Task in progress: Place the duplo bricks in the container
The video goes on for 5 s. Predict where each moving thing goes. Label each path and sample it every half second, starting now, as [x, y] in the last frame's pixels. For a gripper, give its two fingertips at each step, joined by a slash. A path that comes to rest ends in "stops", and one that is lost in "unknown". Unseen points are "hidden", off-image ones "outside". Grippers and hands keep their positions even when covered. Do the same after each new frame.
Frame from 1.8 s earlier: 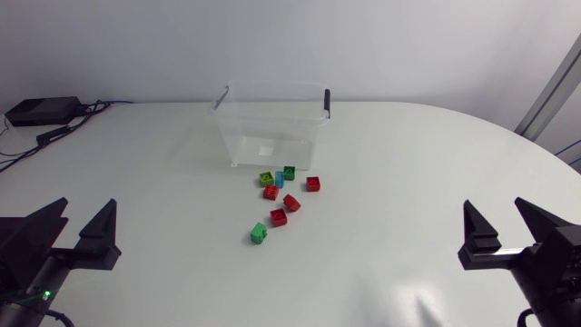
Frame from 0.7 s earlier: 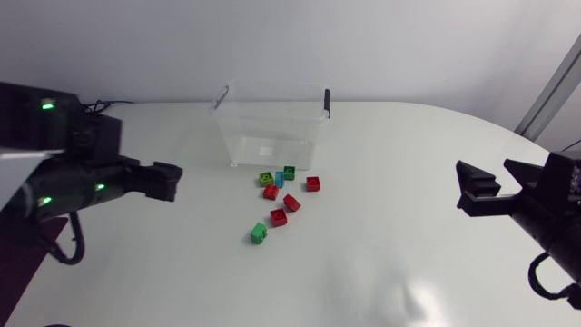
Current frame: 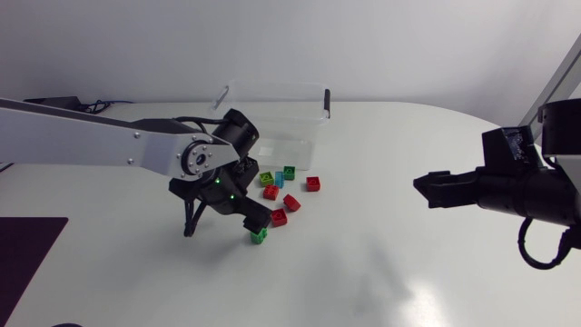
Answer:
mint green duplo brick: [259, 233] [259, 233] [261, 240] [252, 215] [236, 155] [230, 111] [234, 99] [247, 111] [264, 132] [271, 140] [271, 140]
red duplo brick: [313, 183] [313, 183] [313, 183] [313, 183] [313, 183] [313, 183] [313, 183] [316, 160] [321, 120] [313, 118] [297, 141]
robot's left gripper: [228, 214]/[258, 232] [239, 230]/[267, 249] [262, 239]/[271, 245] [255, 218]/[263, 223] [229, 147]/[238, 149] [227, 104]/[236, 105] [232, 94]/[240, 94] [234, 98]/[250, 99] [231, 94]/[254, 98] [245, 160]/[266, 170] [262, 192]/[280, 204]
robot's right gripper: [410, 185]/[451, 182] [384, 203]/[420, 198] [362, 198]/[393, 193] [334, 197]/[363, 191] [311, 186]/[339, 180] [305, 187]/[331, 181] [308, 185]/[323, 182] [315, 185]/[326, 183] [318, 131]/[331, 129] [308, 102]/[320, 101] [298, 105]/[326, 103]

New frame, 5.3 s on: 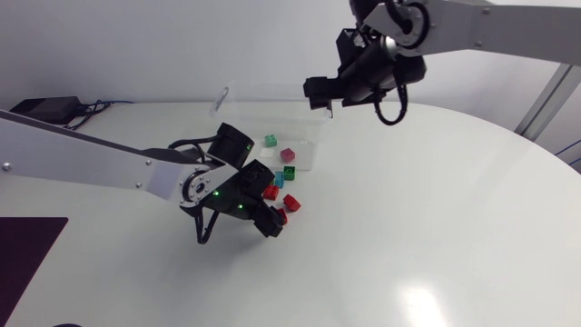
red duplo brick: [279, 217] [279, 217] [279, 217] [278, 208] [263, 165] [247, 121] [236, 87] [239, 89] [246, 100] [259, 139] [259, 139]
robot's left gripper: [267, 215]/[282, 230] [270, 215]/[282, 232] [272, 212]/[281, 231] [279, 221]/[283, 230] [254, 188]/[259, 197] [238, 114]/[247, 120] [233, 93]/[242, 96] [237, 94]/[246, 97] [237, 96]/[252, 100] [223, 99]/[249, 107] [245, 164]/[269, 175]
robot's right gripper: [310, 108]/[344, 106] [328, 160]/[363, 152] [328, 192]/[362, 181] [318, 193]/[349, 181] [302, 215]/[330, 201] [284, 207]/[311, 191] [281, 207]/[303, 193] [284, 205]/[298, 196] [290, 211]/[299, 205] [312, 157]/[321, 153] [307, 106]/[316, 103]

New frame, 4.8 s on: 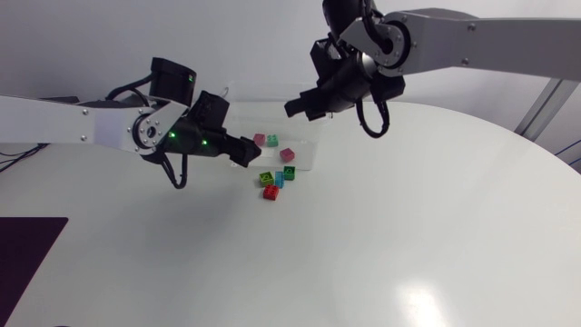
red duplo brick: hidden [313, 104] [310, 102] [303, 128] [296, 146] [294, 147] [294, 147] hidden hidden hidden hidden
red duplo brick: [271, 192] [271, 192] [271, 192] [271, 192] [271, 191] [262, 167] [242, 111] [244, 88] [248, 79] [247, 76] hidden
robot's left gripper: [237, 148]/[262, 158] [252, 177]/[274, 189] [255, 191]/[276, 202] [261, 197]/[282, 208] [268, 195]/[278, 200] [254, 174]/[264, 178] [231, 121]/[242, 123] [238, 91]/[249, 93] [244, 87]/[254, 88] [242, 84]/[252, 85] [238, 82]/[258, 84]
robot's right gripper: [308, 115]/[318, 112] [307, 106]/[316, 104] [307, 103]/[316, 101] [303, 98]/[312, 97] [299, 106]/[327, 101] [292, 134]/[324, 124] [280, 164]/[311, 151] [273, 180]/[301, 167] [270, 185]/[298, 172] [267, 187]/[294, 174] [270, 185]/[293, 175]

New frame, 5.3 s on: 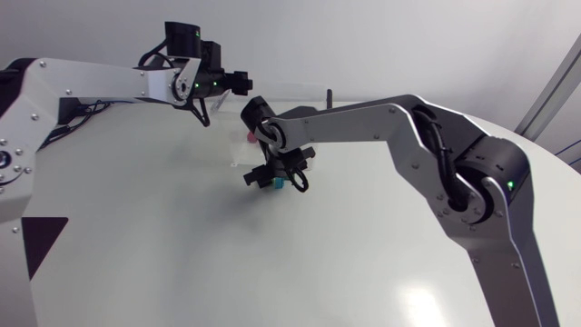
red duplo brick: [294, 147] [294, 147] hidden [294, 147] [294, 147] [294, 147] [285, 146] [277, 145] [276, 144] [276, 144] hidden
light blue duplo brick: [279, 181] [279, 181] [280, 184] [288, 161] [298, 116] [301, 95] [303, 127] [296, 155] [293, 157] [293, 157] hidden
lime green duplo brick: hidden hidden [265, 180] [265, 179] [265, 179] [265, 179] [265, 179] [265, 179] [271, 181] [261, 169] [240, 135]
robot's left gripper: [228, 84]/[251, 86] [202, 73]/[228, 74] [195, 84]/[221, 86] [194, 114]/[217, 121] [229, 159]/[247, 171] [244, 171]/[260, 183] [253, 172]/[268, 185] [256, 178]/[271, 192] [269, 183]/[277, 192] [262, 181]/[269, 187] [227, 135]/[235, 141]
robot's right gripper: [271, 181]/[291, 173] [274, 181]/[289, 175] [277, 181]/[285, 178] [285, 170]/[294, 167] [295, 108]/[305, 106] [303, 82]/[313, 81] [297, 90]/[313, 89] [293, 108]/[325, 104] [305, 149]/[339, 141] [293, 183]/[323, 173] [273, 182]/[303, 172]

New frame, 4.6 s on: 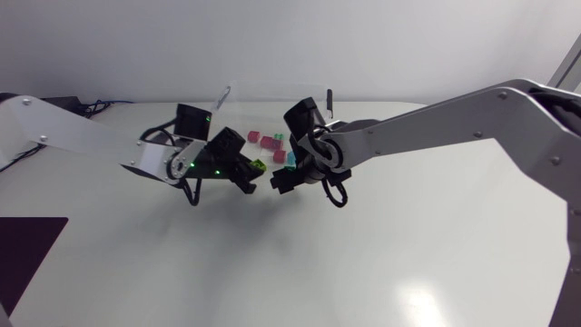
mint green duplo brick: [279, 138] hidden hidden hidden hidden hidden hidden [277, 131] [266, 146] [266, 144] [265, 133]
red duplo brick: [280, 156] [280, 156] [280, 156] [280, 156] [280, 156] [280, 156] [280, 156] [280, 156] [280, 158] [281, 154] [284, 144]
red duplo brick: [253, 136] [253, 136] [253, 136] [253, 136] [253, 136] [253, 136] [253, 136] hidden [247, 149] [248, 145] [254, 134]
red duplo brick: [276, 144] hidden hidden hidden hidden [276, 144] [276, 144] hidden [270, 158] [270, 154] [272, 143]
red duplo brick: [266, 142] [266, 142] [266, 142] [266, 142] [266, 142] [266, 142] [266, 141] hidden [257, 158] [257, 154] [260, 143]
light blue duplo brick: [293, 157] hidden hidden hidden hidden hidden hidden hidden [291, 159] [291, 155] [296, 143]
lime green duplo brick: [258, 166] [235, 127] [217, 95] [218, 88] [232, 78] [253, 91] [253, 125] hidden [239, 160] [240, 156] [242, 146]
clear plastic container: [271, 125] [271, 125] [271, 125] [271, 125] [271, 125] [271, 125] [271, 125] [270, 127] [268, 152] [269, 125] [271, 120]
robot's left gripper: [255, 170]/[262, 177] [221, 129]/[230, 135] [217, 102]/[225, 108] [217, 101]/[226, 106] [228, 64]/[237, 67] [250, 94]/[262, 99] [250, 104]/[271, 109] [280, 152]/[302, 159] [272, 140]/[294, 147] [271, 93]/[295, 97] [267, 91]/[288, 94]
robot's right gripper: [286, 183]/[316, 173] [274, 185]/[303, 175] [274, 184]/[303, 177] [273, 180]/[302, 174] [275, 186]/[304, 179] [289, 166]/[322, 161] [331, 119]/[370, 120] [343, 134]/[382, 134] [344, 136]/[382, 136] [344, 139]/[382, 139] [346, 140]/[384, 140]

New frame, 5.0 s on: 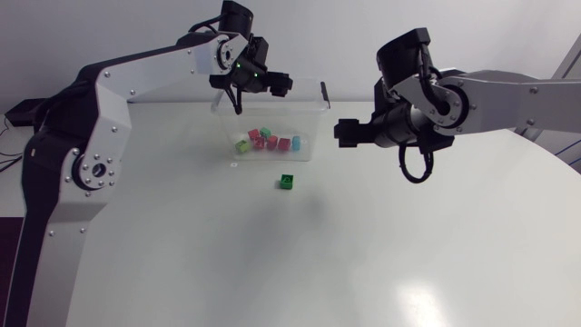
dark green duplo brick: [287, 182] [287, 182] [287, 182] [287, 182] [287, 182] [287, 182] [287, 182] [280, 158] [261, 102] [253, 106] [259, 148]
robot's left gripper: [267, 91]/[288, 94] [263, 70]/[289, 74] [256, 148]/[281, 155] [274, 184]/[297, 190] [275, 180]/[298, 186] [279, 180]/[299, 185] [280, 183]/[295, 186] [278, 185]/[289, 187] [253, 100]/[265, 100] [241, 91]/[255, 90] [226, 89]/[253, 91]
robot's right gripper: [346, 140]/[384, 140] [345, 146]/[383, 146] [346, 151]/[384, 151] [345, 153]/[384, 152] [349, 156]/[388, 155] [350, 158]/[389, 157] [351, 158]/[390, 157] [351, 156]/[390, 155] [351, 155]/[391, 154] [352, 158]/[391, 157] [356, 148]/[396, 147]

